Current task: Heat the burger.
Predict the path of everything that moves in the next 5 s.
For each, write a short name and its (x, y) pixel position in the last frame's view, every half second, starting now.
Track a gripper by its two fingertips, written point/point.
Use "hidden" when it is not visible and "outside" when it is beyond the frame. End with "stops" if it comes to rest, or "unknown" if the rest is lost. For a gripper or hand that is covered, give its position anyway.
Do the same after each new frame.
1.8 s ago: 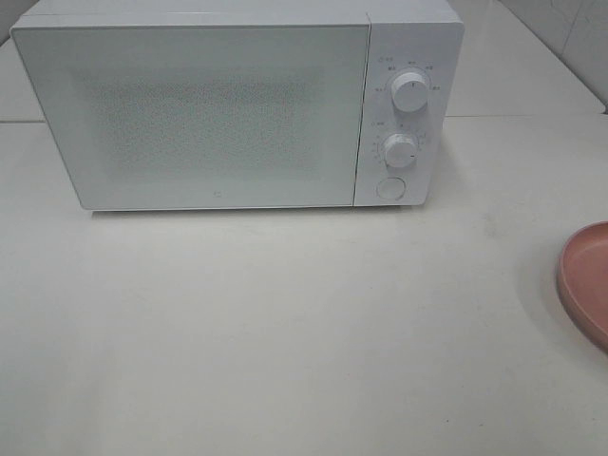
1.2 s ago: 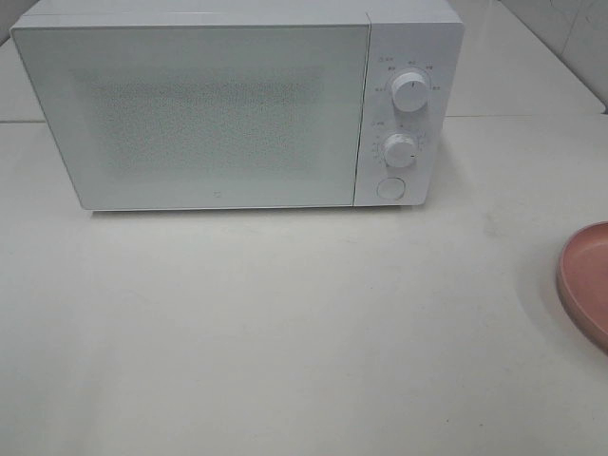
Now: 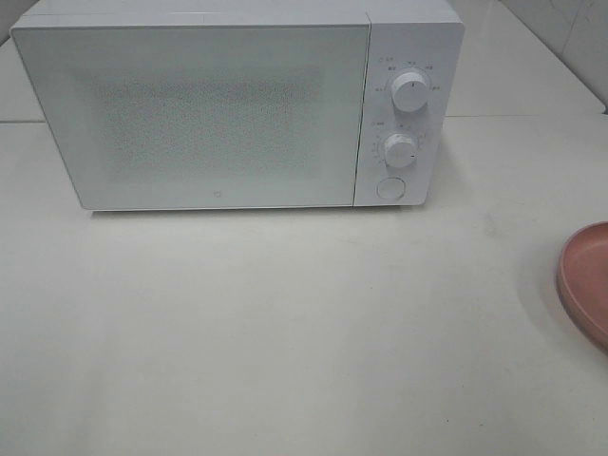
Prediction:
black robot gripper: outside outside outside outside outside (532, 171)/(541, 171) (490, 204)/(499, 204) (465, 223)/(473, 224) (470, 222)/(476, 225) (477, 222)/(480, 226) (475, 225)/(475, 230)

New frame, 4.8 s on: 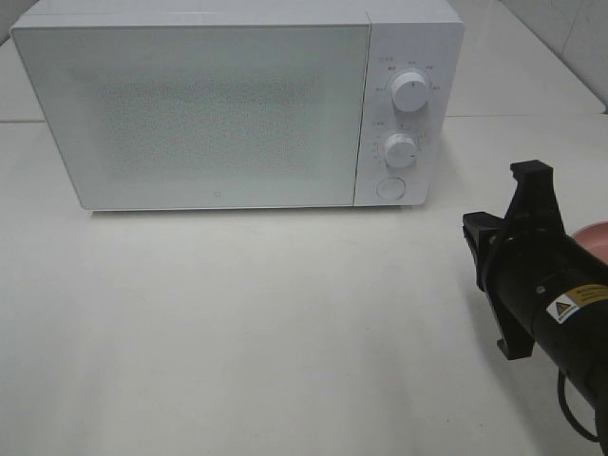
black robot gripper: (477, 223)/(478, 228) (471, 227)/(472, 232) (459, 228)/(460, 233) (438, 224)/(438, 229) (420, 216)/(420, 221) (415, 198)/(415, 202) (400, 196)/(400, 201) (398, 191)/(398, 195) (394, 189)/(394, 194) (392, 188)/(392, 193) (390, 187)/(390, 191)

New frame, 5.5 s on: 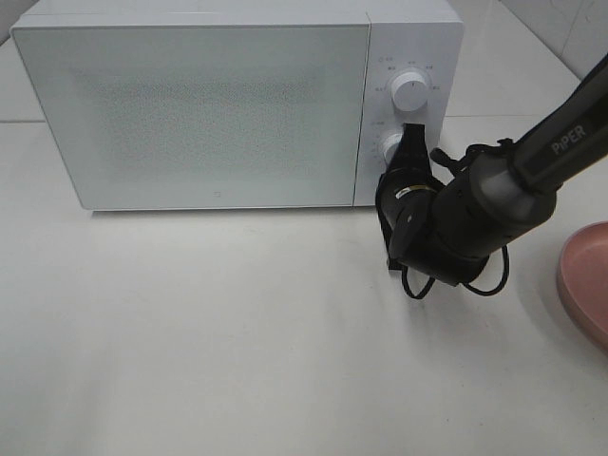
white microwave door: (202, 118) (202, 118) (182, 156) (132, 203) (98, 224) (95, 225) stops
black robot gripper: (389, 185)/(389, 190) (389, 185)/(389, 190) (387, 187)/(387, 191) (387, 187)/(387, 192) (391, 188)/(392, 193) (401, 193)/(402, 198) (410, 198)/(413, 203) (413, 205)/(417, 209) (425, 233)/(445, 237) (449, 275)/(499, 268) (479, 299)/(551, 276)

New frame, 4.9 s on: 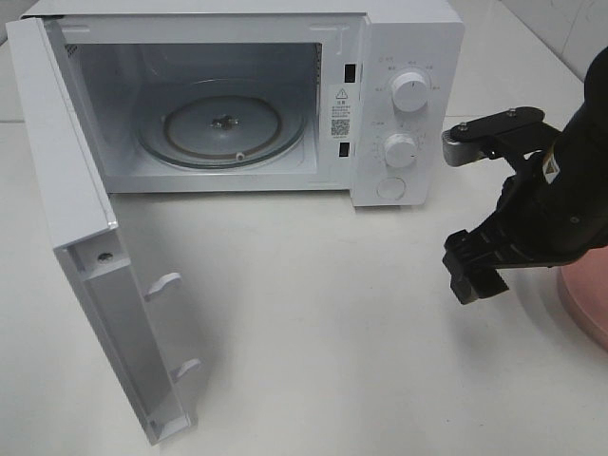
black robot gripper: (465, 299)/(537, 277) (532, 296)/(606, 273) (548, 305)/(606, 282) (542, 314)/(606, 294) (535, 323)/(606, 306) (533, 330)/(606, 315) (571, 329)/(589, 321) (570, 324)/(584, 318) (575, 321)/(586, 315) (579, 326)/(589, 320) (583, 333)/(593, 326)

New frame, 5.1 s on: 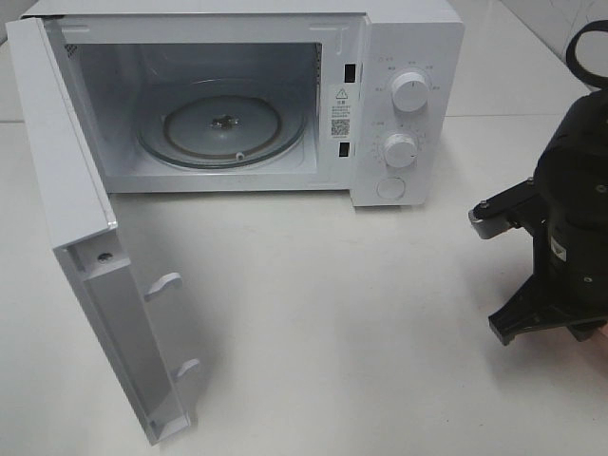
pink plate: (606, 278) (606, 282) (606, 290) (591, 296) (561, 293) (540, 266) (498, 255) (453, 251) (408, 235) (362, 227) (333, 231)
burger: hidden hidden hidden hidden hidden (583, 211) (530, 202) (474, 198) (419, 182) (362, 172) (327, 173)
black robot gripper: (583, 334)/(594, 328) (589, 342)/(598, 335) (577, 351)/(586, 344) (557, 356)/(564, 349) (538, 354)/(542, 345) (527, 333)/(531, 321) (496, 322)/(498, 310) (463, 316)/(463, 303) (432, 298)/(431, 285) (401, 287)/(399, 274) (384, 284)/(380, 270)

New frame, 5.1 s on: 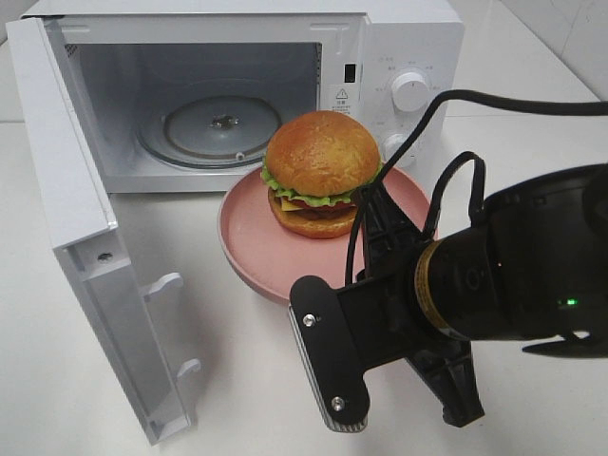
pink plate: (328, 233) (313, 228) (302, 213) (292, 218) (278, 209) (252, 194) (226, 180) (208, 166) (201, 155) (191, 138) (185, 127)
burger: (321, 174) (304, 172) (296, 157) (284, 162) (272, 151) (250, 138) (228, 125) (212, 115) (206, 109) (199, 95) (196, 86)
black robot gripper: (381, 283)/(377, 270) (378, 265)/(373, 253) (377, 241)/(372, 230) (373, 242)/(369, 231) (364, 234)/(359, 222) (329, 218)/(325, 207) (295, 202)/(291, 191) (268, 188)/(265, 177) (252, 178)/(249, 167) (235, 161)/(232, 151) (225, 150)/(222, 141)

